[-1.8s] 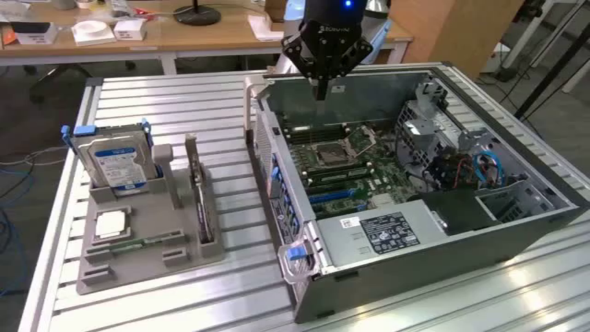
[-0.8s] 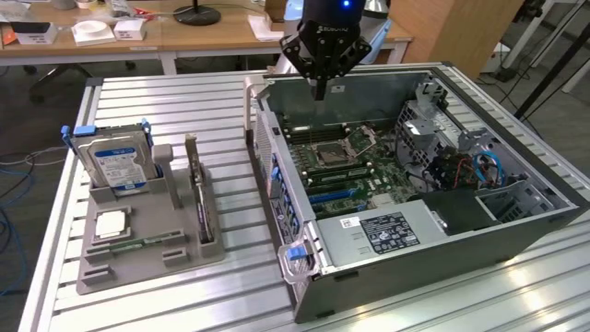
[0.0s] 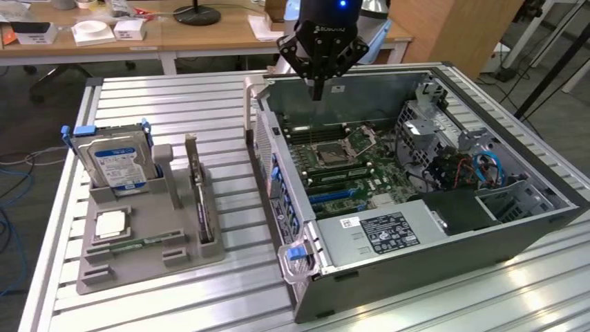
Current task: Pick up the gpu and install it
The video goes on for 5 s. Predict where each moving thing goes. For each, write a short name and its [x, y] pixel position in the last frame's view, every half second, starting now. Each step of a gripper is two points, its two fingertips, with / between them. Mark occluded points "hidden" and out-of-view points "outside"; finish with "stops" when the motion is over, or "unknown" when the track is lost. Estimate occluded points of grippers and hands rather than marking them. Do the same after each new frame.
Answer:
gripper: [315, 98]/[314, 98] [313, 98]/[313, 98] [310, 98]/[310, 98] [307, 99]/[306, 99] [304, 99]/[304, 99] [303, 100]/[302, 100] [301, 101]/[301, 101] [299, 102]/[299, 102] [297, 104]/[296, 104] [294, 105]/[294, 105] [291, 106]/[291, 106]

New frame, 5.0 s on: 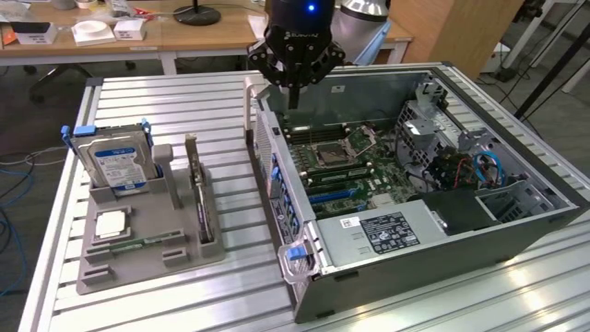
gripper: [291, 106]/[291, 106] [289, 107]/[288, 107] [285, 108]/[285, 108] [282, 110]/[281, 110] [279, 111]/[278, 111] [275, 111]/[275, 112] [270, 112]/[270, 112] [265, 113]/[265, 113] [260, 114]/[259, 114] [254, 115]/[254, 115] [249, 116]/[249, 116]

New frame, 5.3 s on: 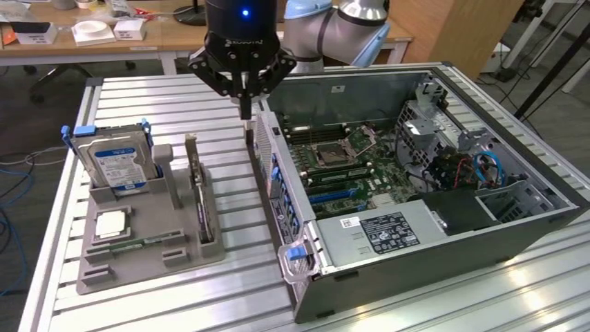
gripper: [246, 117]/[246, 117] [241, 118]/[240, 118] [235, 118]/[234, 118] [230, 119]/[229, 119] [226, 120]/[225, 120] [222, 120]/[222, 120] [218, 121]/[218, 121] [212, 122]/[212, 122] [203, 123]/[202, 123] [194, 124]/[194, 124] [187, 125]/[186, 125]

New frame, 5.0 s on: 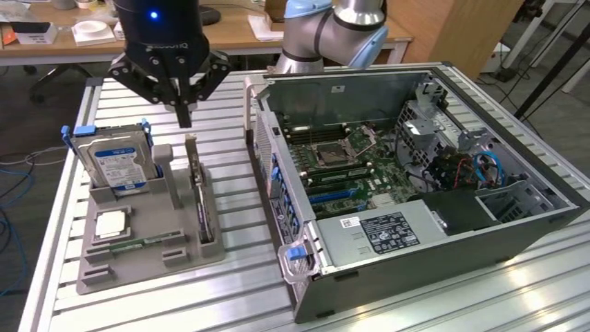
gripper: [187, 125]/[186, 125] [182, 125]/[181, 125] [181, 125]/[181, 125] [180, 125]/[180, 125] [181, 125]/[180, 125] [180, 125]/[180, 125] [186, 125]/[175, 126] [193, 124]/[168, 126] stops

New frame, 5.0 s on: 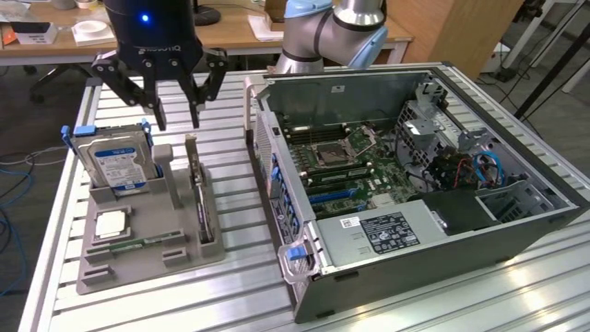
gripper: [195, 125]/[165, 127] [196, 127]/[166, 129] [196, 129]/[166, 132] [196, 132]/[167, 134] [197, 134]/[167, 136] [197, 136]/[168, 138] [198, 139]/[169, 141] [199, 142]/[171, 144] [200, 145]/[172, 148] [201, 150]/[173, 152] [202, 154]/[174, 156]

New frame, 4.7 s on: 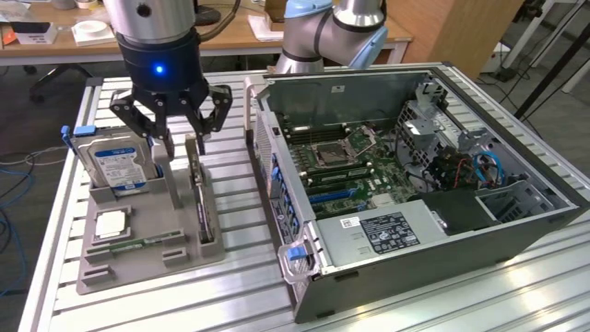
gripper: [201, 151]/[173, 154] [203, 155]/[175, 158] [204, 159]/[176, 161] [204, 163]/[177, 166] [205, 167]/[178, 170] [205, 170]/[179, 173] [206, 173]/[180, 176] stops

